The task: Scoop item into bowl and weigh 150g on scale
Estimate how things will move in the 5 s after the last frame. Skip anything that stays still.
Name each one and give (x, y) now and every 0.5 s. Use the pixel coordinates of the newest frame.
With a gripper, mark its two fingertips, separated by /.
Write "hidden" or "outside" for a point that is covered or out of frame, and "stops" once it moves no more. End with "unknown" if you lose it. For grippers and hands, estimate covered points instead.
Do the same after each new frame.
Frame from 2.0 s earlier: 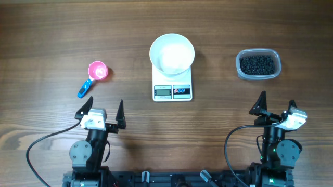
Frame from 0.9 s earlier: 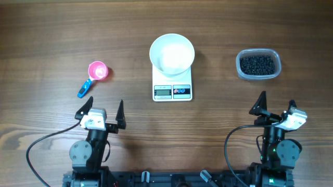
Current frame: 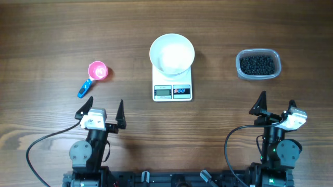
pink scoop with blue handle: (94, 76) (94, 76) (94, 76) (94, 76) (94, 76) (96, 74) (101, 66) (113, 66) (124, 73) (126, 75) (125, 81)
robot's left gripper: (93, 97)/(121, 101) (90, 90)/(120, 95) (91, 66)/(120, 69) (74, 62)/(97, 58) (85, 66)/(98, 66) (94, 67)/(94, 67) (85, 47)/(85, 47) (115, 78)/(115, 78) (123, 81)/(123, 80) (125, 84)/(125, 84) (119, 91)/(119, 91)
robot's right gripper: (264, 92)/(291, 100) (264, 92)/(291, 100) (264, 92)/(291, 100) (264, 92)/(291, 100) (264, 92)/(291, 100) (264, 92)/(291, 100) (264, 92)/(291, 100) (262, 90)/(282, 96) (239, 92)/(245, 92) (215, 63)/(222, 69) (183, 68)/(198, 77)

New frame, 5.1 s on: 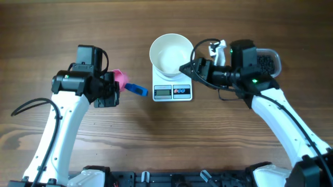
pink scoop with blue handle: (125, 83) (129, 84) (133, 85) (135, 86) (138, 87) (140, 89) (161, 85) (206, 80) (249, 69) (259, 69) (260, 69)
robot's left gripper: (119, 92)/(119, 92) (127, 95)/(127, 94) (128, 95)/(128, 94) (130, 95)/(130, 95) (134, 96)/(134, 96) (134, 101)/(134, 91) (136, 83)/(139, 77) (142, 74)/(149, 70) (168, 88)/(168, 88) (175, 90)/(175, 90) (177, 86)/(177, 86)
robot's right gripper: (180, 69)/(193, 76) (153, 85)/(160, 86) (146, 90)/(151, 91) (146, 89)/(150, 91) (147, 89)/(149, 90) (149, 91)/(150, 91) (170, 85)/(171, 86) (213, 85)/(214, 86) (259, 75)/(260, 75) (261, 77)/(263, 77) (262, 77)/(263, 78)

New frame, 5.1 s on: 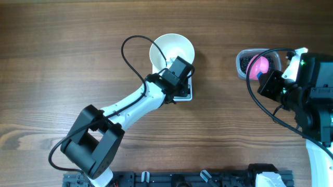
robot's left gripper: (178, 85)/(178, 85) (176, 87)/(176, 87) (176, 88)/(176, 88) (176, 88)/(176, 88) (175, 89)/(175, 89) (177, 90)/(177, 90) (177, 91)/(177, 91) (177, 91)/(177, 91) (175, 92)/(175, 92) (169, 85)/(169, 85) (148, 85)/(148, 85)

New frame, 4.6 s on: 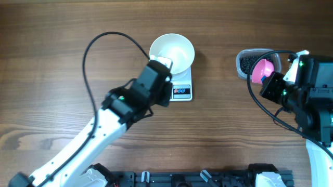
pink scoop with blue handle: (263, 74) (263, 74) (263, 74) (264, 74) (264, 74) (264, 74) (264, 74) (264, 74) (265, 77) (258, 74) (263, 63)
robot's left gripper: (164, 84)/(164, 84) (146, 84)/(146, 84) (138, 76)/(157, 92) (140, 74)/(155, 95) (136, 71)/(150, 94) (135, 70)/(148, 93) (129, 69)/(141, 92) stops
robot's right gripper: (265, 81)/(267, 81) (265, 81)/(267, 81) (265, 81)/(267, 81) (266, 81)/(268, 81) (266, 81)/(268, 81) (266, 81)/(268, 81) (266, 81)/(268, 81) (266, 81)/(268, 81) (267, 81)/(269, 81) (263, 83)/(265, 83) (258, 55)/(260, 56)

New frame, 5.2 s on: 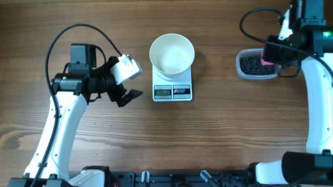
pink scoop with blue handle: (270, 57) (277, 62) (273, 62) (269, 62) (264, 63) (262, 64) (262, 65) (262, 64) (266, 65) (268, 64) (270, 63)
robot's right gripper: (272, 55)/(274, 55) (276, 60)/(278, 60) (272, 60)/(274, 60) (266, 64)/(267, 64) (258, 66)/(260, 67) (260, 67)/(261, 67) (264, 67)/(265, 68) (265, 67)/(266, 67) (272, 68)/(273, 69) (278, 68)/(278, 69) (281, 65)/(281, 66)

